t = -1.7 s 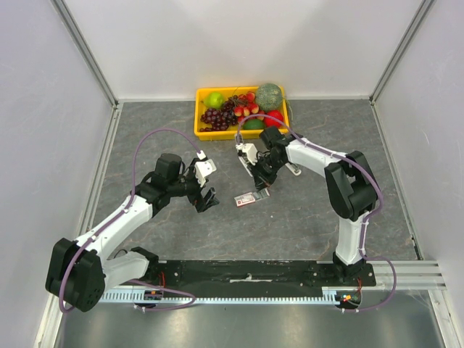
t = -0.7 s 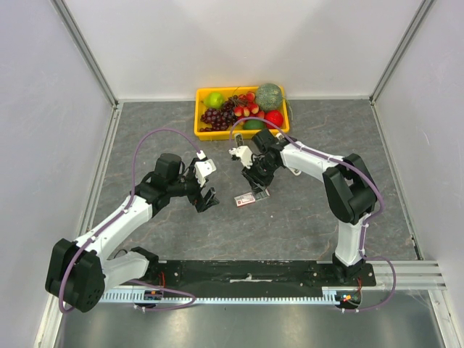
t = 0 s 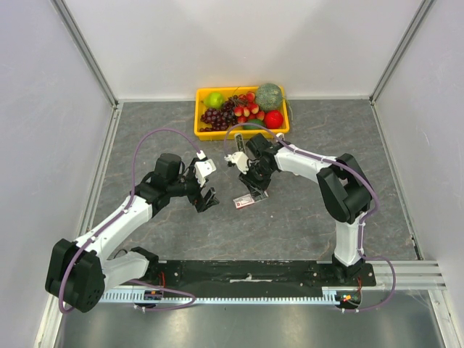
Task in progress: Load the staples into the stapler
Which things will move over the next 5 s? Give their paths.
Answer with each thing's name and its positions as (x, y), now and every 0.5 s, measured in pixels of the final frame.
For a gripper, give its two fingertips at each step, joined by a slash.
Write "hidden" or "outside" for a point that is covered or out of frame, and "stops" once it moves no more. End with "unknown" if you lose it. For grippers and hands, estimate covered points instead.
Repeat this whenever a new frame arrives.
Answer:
small silver staple strip: hidden hidden hidden (248, 196) (248, 213) (248, 213) hidden hidden hidden hidden hidden
robot's left gripper: (209, 181)/(219, 201) (209, 181)/(219, 201) (216, 175)/(223, 197) (234, 173)/(234, 199) (227, 174)/(231, 200) (195, 167)/(206, 190) (172, 167)/(188, 185) stops
robot's right gripper: (253, 197)/(254, 193) (253, 196)/(254, 194) (253, 186)/(254, 184) (245, 187)/(245, 185) (251, 190)/(251, 188) (257, 215)/(254, 208) (253, 219)/(248, 214) (250, 216)/(246, 211) (233, 218)/(229, 212) (232, 215)/(230, 209) (236, 215)/(234, 209)

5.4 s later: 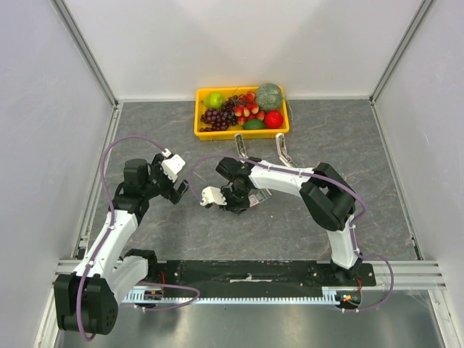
robot's right gripper: (236, 214)/(235, 212) (236, 212)/(236, 210) (254, 187)/(254, 185) (265, 188)/(265, 186) (273, 195)/(273, 193) (274, 192)/(273, 190) (273, 187)/(273, 184) (270, 197)/(271, 195) (268, 191)/(269, 189) (267, 193)/(268, 189) (271, 187)/(272, 182)

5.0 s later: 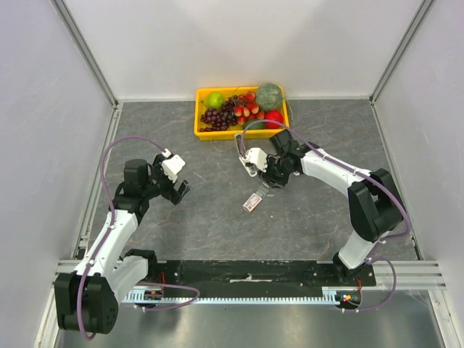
robot's left gripper: (173, 171)/(189, 188) (173, 171)/(189, 188) (173, 171)/(189, 188) (173, 171)/(189, 188) (173, 171)/(189, 188) (173, 171)/(189, 188) (176, 172)/(191, 189) (196, 176)/(205, 198) stops
robot's right gripper: (270, 187)/(271, 182) (276, 202)/(276, 198) (272, 204)/(271, 201) (271, 203)/(271, 201) (270, 199)/(270, 197) (271, 199)/(271, 198) (269, 199)/(269, 199) (269, 198)/(269, 196) (272, 197)/(273, 194) (272, 197)/(272, 194) (269, 194)/(269, 194)

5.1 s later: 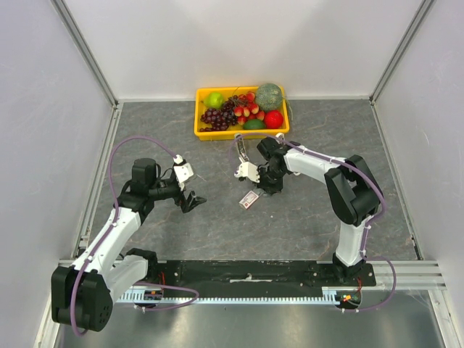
robot's left gripper: (197, 178)/(206, 199) (198, 178)/(206, 200) (200, 179)/(208, 201) (200, 179)/(208, 201) (200, 179)/(208, 201) (201, 180)/(208, 202) (221, 192)/(221, 218) (239, 181)/(239, 207) (248, 163)/(254, 188) (253, 163)/(259, 188) (257, 166)/(261, 186)
robot's right gripper: (269, 195)/(269, 195) (267, 199)/(267, 199) (268, 202)/(268, 194) (266, 203)/(267, 194) (267, 197)/(267, 196) (266, 200)/(266, 198) (258, 189)/(258, 188) (256, 188)/(255, 187) (255, 180)/(255, 180) stops

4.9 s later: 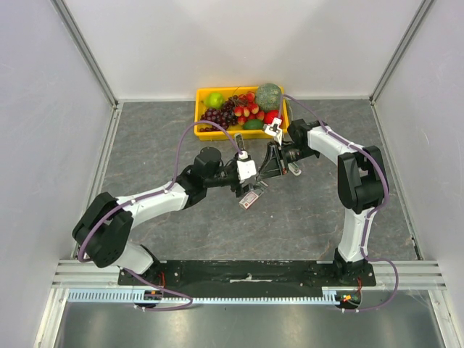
small silver staple strip: (264, 184) (264, 184) (264, 184) (262, 188) hidden hidden hidden hidden hidden hidden (264, 204)
robot's left gripper: (257, 165)/(261, 186) (257, 171)/(260, 185) (258, 174)/(260, 188) (257, 178)/(257, 194) (260, 177)/(258, 192) (260, 183)/(257, 195) (259, 188)/(258, 195) (259, 190)/(258, 194) (259, 192)/(259, 193) stops
robot's right gripper: (256, 178)/(256, 177) (257, 177)/(257, 177) (258, 178)/(257, 178) (260, 185)/(259, 184) (261, 188)/(260, 187) stops

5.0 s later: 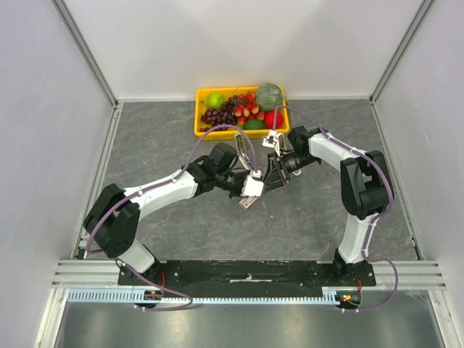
robot's left gripper: (259, 194)/(259, 194) (239, 195)/(237, 212) (212, 180)/(217, 202) (206, 178)/(213, 200) stops
robot's right gripper: (261, 191)/(260, 189) (274, 205)/(274, 201) (265, 205)/(267, 200) (265, 202)/(267, 199) (264, 201)/(266, 196) (267, 196)/(269, 190) (269, 195)/(271, 191) (274, 194)/(276, 192) (276, 201)/(279, 194) (277, 197)/(279, 192) (277, 193)/(278, 190)

